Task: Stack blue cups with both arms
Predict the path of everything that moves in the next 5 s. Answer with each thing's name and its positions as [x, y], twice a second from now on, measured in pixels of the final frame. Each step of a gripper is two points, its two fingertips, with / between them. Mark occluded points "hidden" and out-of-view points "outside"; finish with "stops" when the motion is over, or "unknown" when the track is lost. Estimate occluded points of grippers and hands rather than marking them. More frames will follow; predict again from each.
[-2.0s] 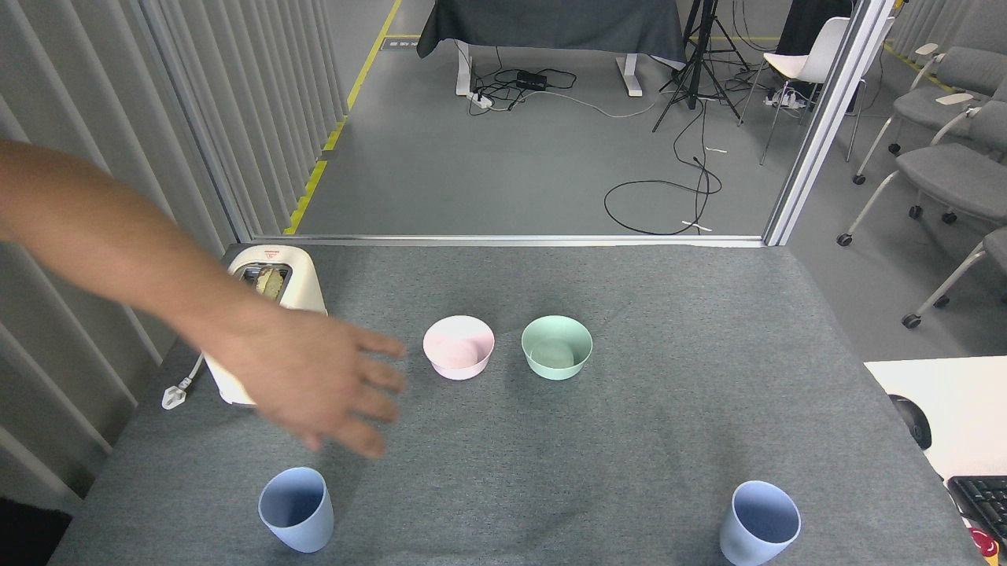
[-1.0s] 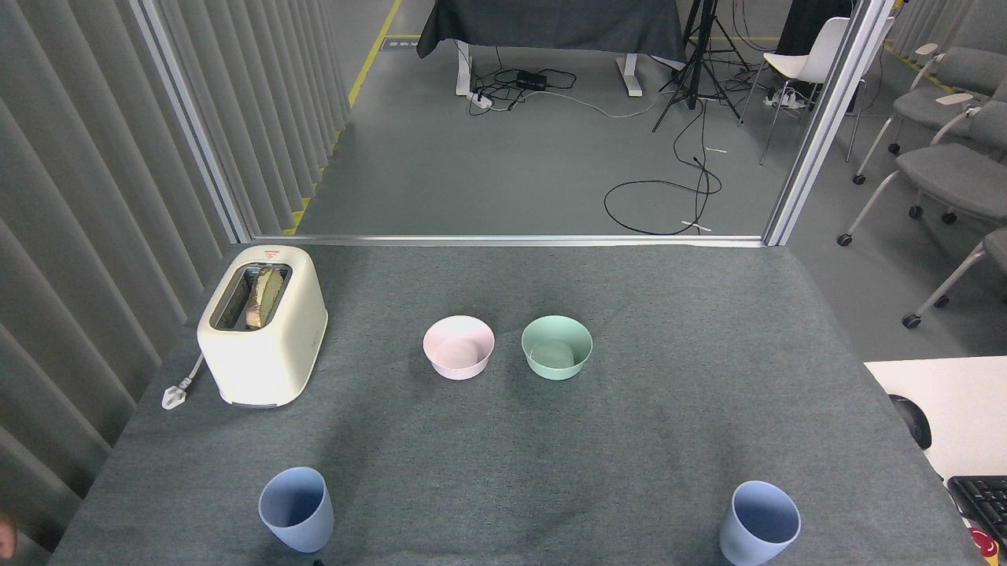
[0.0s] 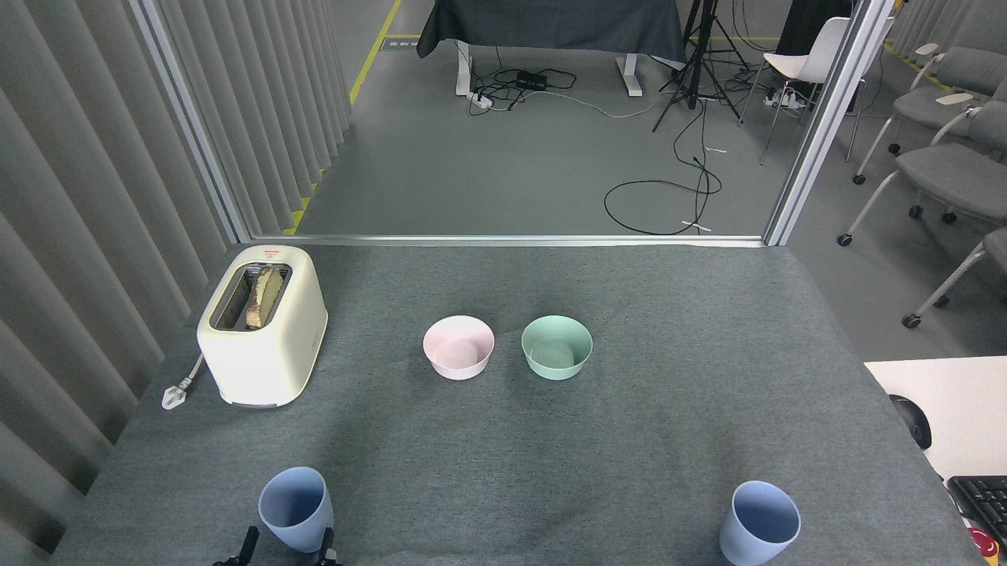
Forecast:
blue cup: [296, 509] [296, 505] [302, 502] [441, 489] [479, 496] [493, 499] stops
robot's left gripper: [267, 530]/[335, 533] [272, 509]/[339, 510] [299, 501]/[338, 502] [431, 484]/[469, 495] [493, 488]/[530, 504] [473, 496]/[533, 522] [476, 515]/[537, 542] [430, 557]/outside outside outside outside
robot's right gripper: outside outside outside outside outside outside outside outside outside [777, 555]/[706, 550] [775, 537]/[706, 533]

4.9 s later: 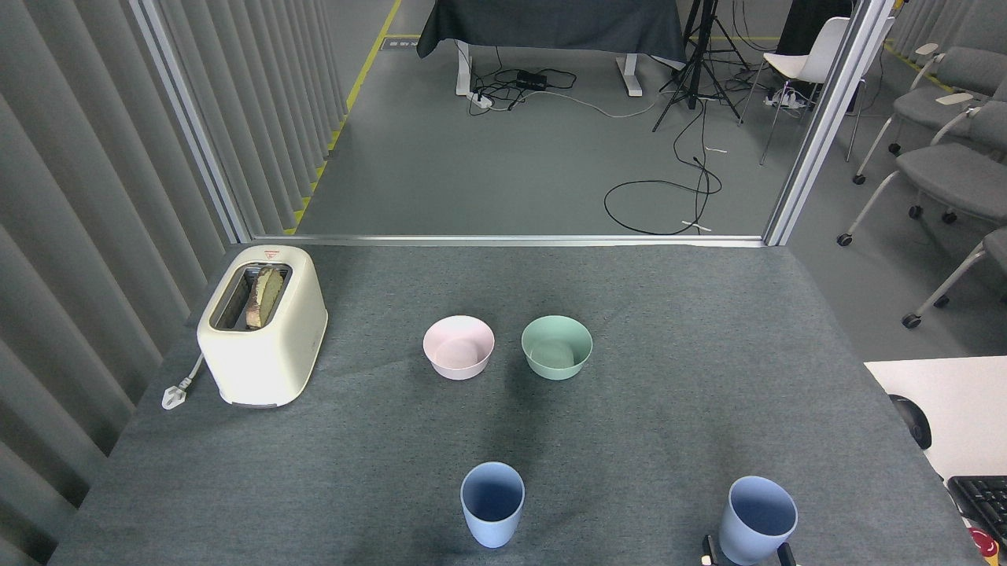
blue cup: [757, 519] [763, 519] [766, 513] [761, 501] [709, 441] [536, 414] [486, 441] [488, 456] [489, 467] [491, 482] [491, 486]
robot's right gripper: [776, 539]/[706, 534] [799, 539]/[729, 532] [795, 517]/[727, 513] [775, 509]/[722, 507] [737, 435]/[692, 437] [526, 398]/[480, 417] [504, 436]/[455, 460] [508, 446]/[459, 469] [508, 457]/[459, 481] [521, 466]/[455, 497] [520, 431]/[450, 463]

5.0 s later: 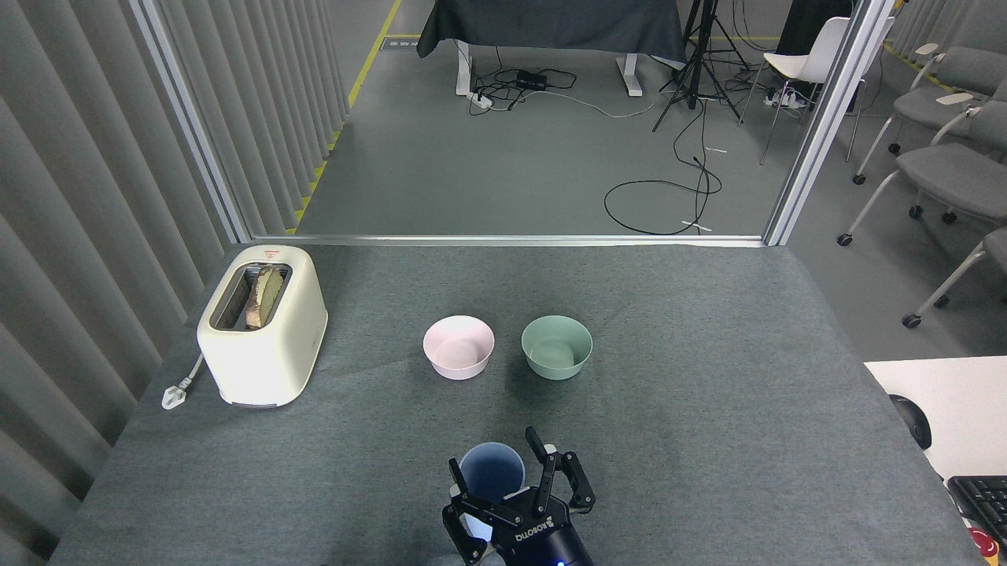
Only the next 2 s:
robot's left gripper: outside outside [325, 556]/[396, 564] [302, 557]/[373, 564] outside
robot's right gripper: [521, 426]/[450, 458] [611, 476]/[539, 498] outside outside outside

